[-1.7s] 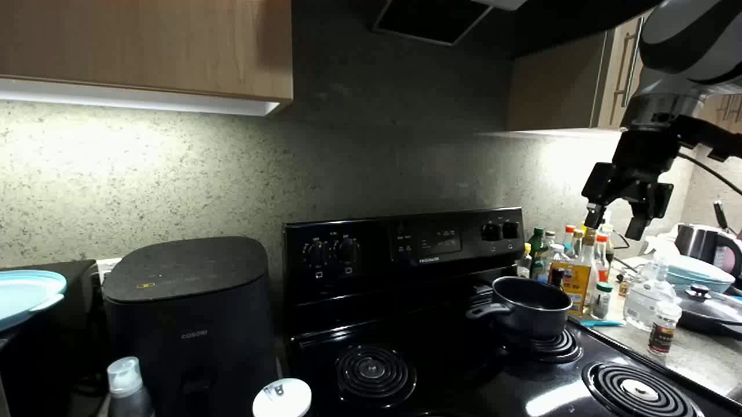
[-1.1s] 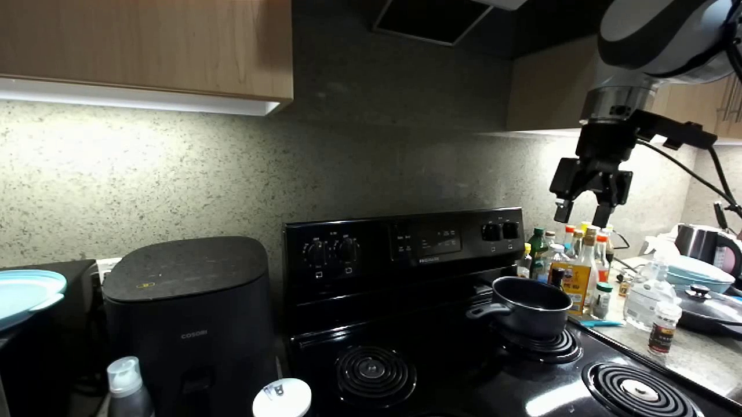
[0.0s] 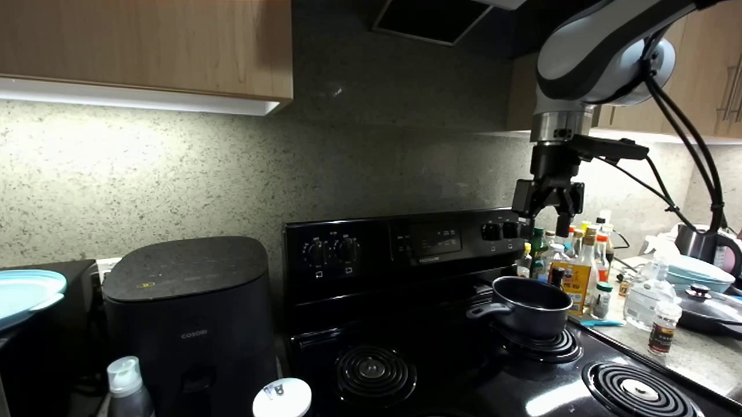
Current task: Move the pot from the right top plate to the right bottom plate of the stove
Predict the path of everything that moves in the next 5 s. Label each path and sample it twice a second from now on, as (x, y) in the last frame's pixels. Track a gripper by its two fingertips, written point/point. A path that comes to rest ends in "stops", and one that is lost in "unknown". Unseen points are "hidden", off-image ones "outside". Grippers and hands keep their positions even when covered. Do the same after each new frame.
gripper: (561, 237)/(527, 238) (543, 256)/(510, 259) (538, 264)/(506, 267) (532, 270)/(500, 272) (524, 300)/(492, 303) (521, 303)/(489, 307) (507, 315)/(476, 318) (499, 317)/(468, 319) (472, 308)/(440, 302) (471, 309)/(439, 302) (459, 309)/(427, 298)

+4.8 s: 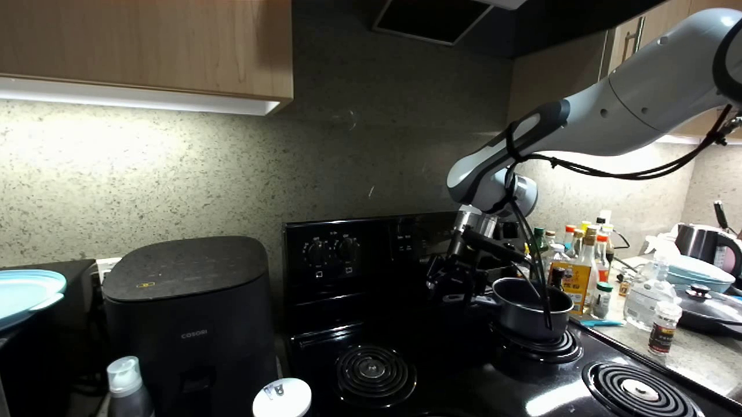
gripper: (462, 309)/(430, 299) (459, 308)/(427, 298) (455, 283)/(425, 273) (462, 287)/(431, 279) (481, 286)/(452, 283) (486, 292)/(462, 295) (484, 293)/(462, 297) (485, 290)/(472, 298) (488, 294)/(480, 304) (485, 298)/(479, 308) (472, 291)/(465, 301)

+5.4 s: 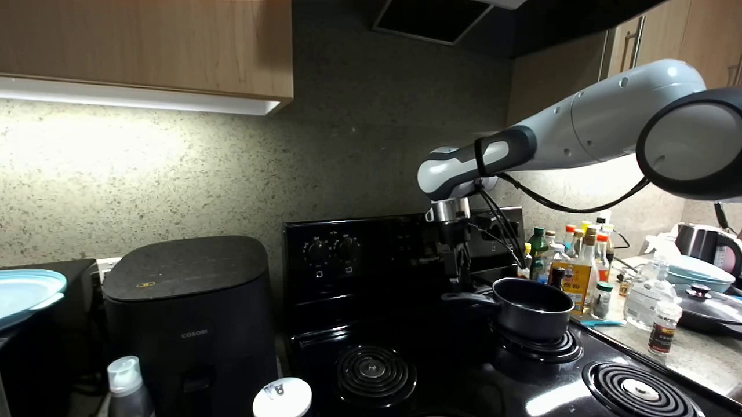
gripper: (466, 282)/(457, 292) (469, 288)/(460, 297) (473, 293)/(465, 302) (482, 295)/(476, 304) (484, 297)/(479, 306) (485, 299)/(480, 308) (485, 302)/(481, 309) (484, 303)/(481, 307) (482, 296)/(477, 305) (473, 297)/(471, 307) (479, 300)/(476, 310)

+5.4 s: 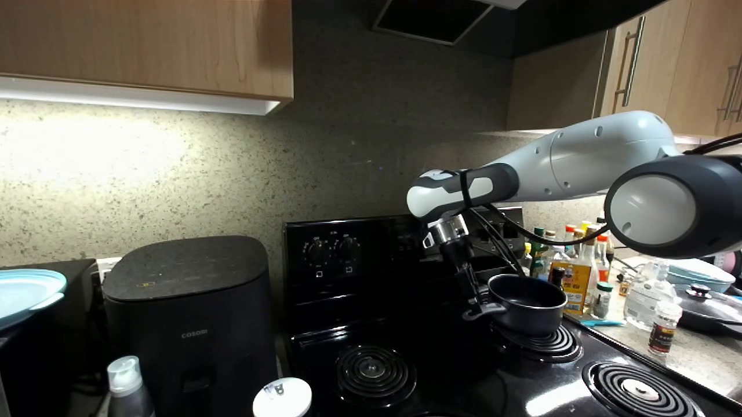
black saucepan with handle: (524, 306) (538, 313) (553, 339) (553, 341) (553, 342) (553, 342) (553, 343) (548, 344) (559, 355) (587, 367) (612, 365)
gripper: (480, 305)/(478, 312) (477, 309)/(476, 312) (464, 298)/(464, 299) (463, 294)/(460, 298) (472, 299)/(466, 306) (476, 304)/(470, 310) (471, 309)/(468, 312) (468, 309)/(465, 311) (466, 304)/(460, 307) (494, 319)/(489, 322) (517, 321)/(514, 324)

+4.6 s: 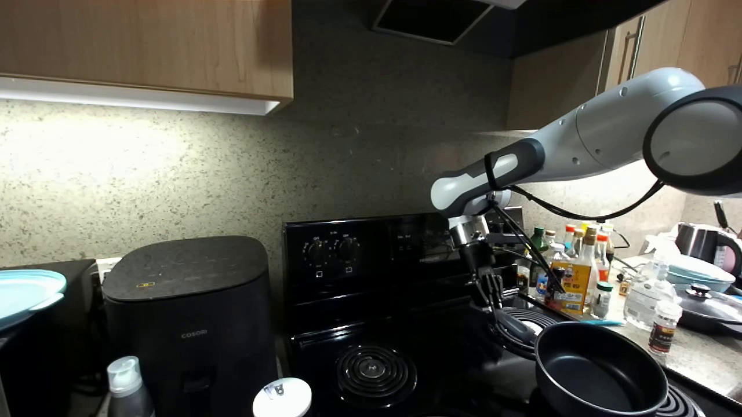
black saucepan with handle: (595, 370) (616, 364) (607, 362) (584, 357) (590, 359) (607, 370) (600, 371) (596, 373) (603, 372) (619, 368) (627, 366)
gripper: (499, 321)/(494, 323) (520, 321)/(518, 324) (513, 326)/(512, 329) (482, 330)/(482, 334) (493, 320)/(492, 323) (510, 324)/(506, 326) (506, 318)/(500, 320) (502, 319)/(496, 321) (513, 319)/(507, 321) (529, 319)/(524, 322) (528, 320)/(524, 323)

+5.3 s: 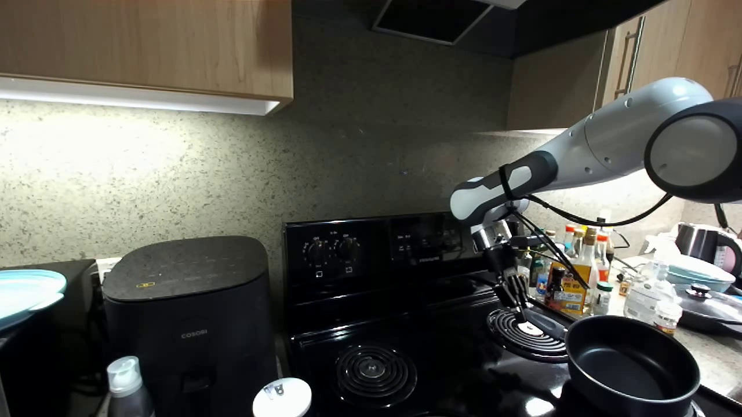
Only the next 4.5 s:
gripper: (527, 320)/(523, 323) (523, 318)/(519, 320) (521, 318)/(518, 320) (521, 318)/(518, 321) (529, 319)/(526, 320) (539, 316)/(536, 317) (539, 316)/(536, 317) (538, 316)/(536, 317) (540, 315)/(536, 316) (541, 310)/(533, 312)

